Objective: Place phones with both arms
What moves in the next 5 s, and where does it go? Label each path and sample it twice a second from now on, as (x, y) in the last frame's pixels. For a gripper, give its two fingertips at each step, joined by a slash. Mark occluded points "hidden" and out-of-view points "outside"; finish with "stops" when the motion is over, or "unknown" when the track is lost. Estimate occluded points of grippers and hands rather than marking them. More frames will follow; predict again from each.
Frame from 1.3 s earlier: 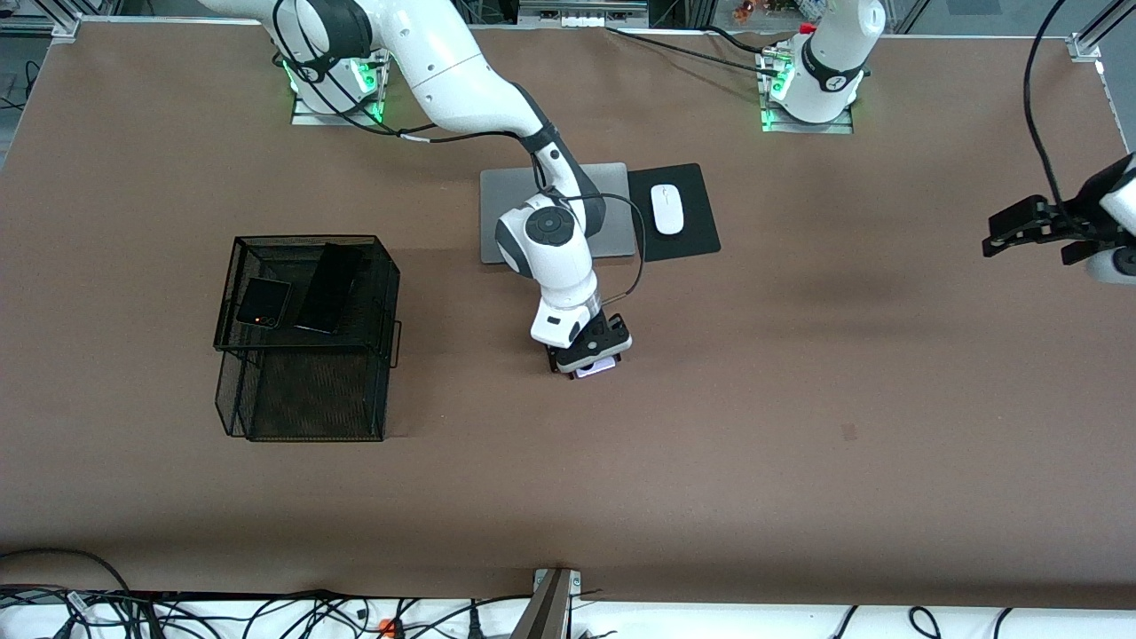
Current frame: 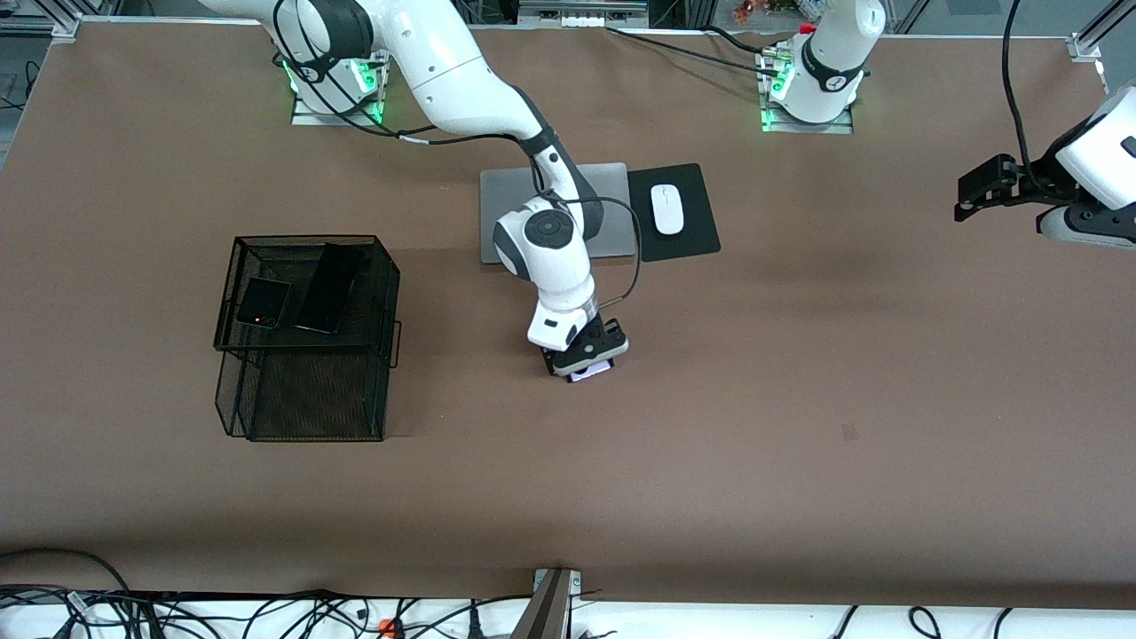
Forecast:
lavender flip phone: (586, 362) hidden (335, 382) (318, 384) (305, 384) (312, 379) stops
robot's left gripper: (957, 215)/(1032, 225) (957, 215)/(1032, 225) (956, 210)/(1031, 221) (955, 204)/(1030, 215) (956, 204)/(1031, 214) (955, 203)/(1030, 214) (955, 203)/(1030, 214) (956, 203)/(1031, 214) (956, 203)/(1031, 214) (934, 200)/(1009, 214) (934, 200)/(1009, 214)
robot's right gripper: (572, 378)/(610, 364) (493, 378)/(540, 370) (315, 403)/(368, 401) (273, 413)/(321, 415) (283, 399)/(326, 404) (285, 394)/(333, 401) (284, 373)/(334, 381) (222, 306)/(277, 318) (189, 286)/(246, 298) (135, 279)/(199, 285) (126, 286)/(191, 291)

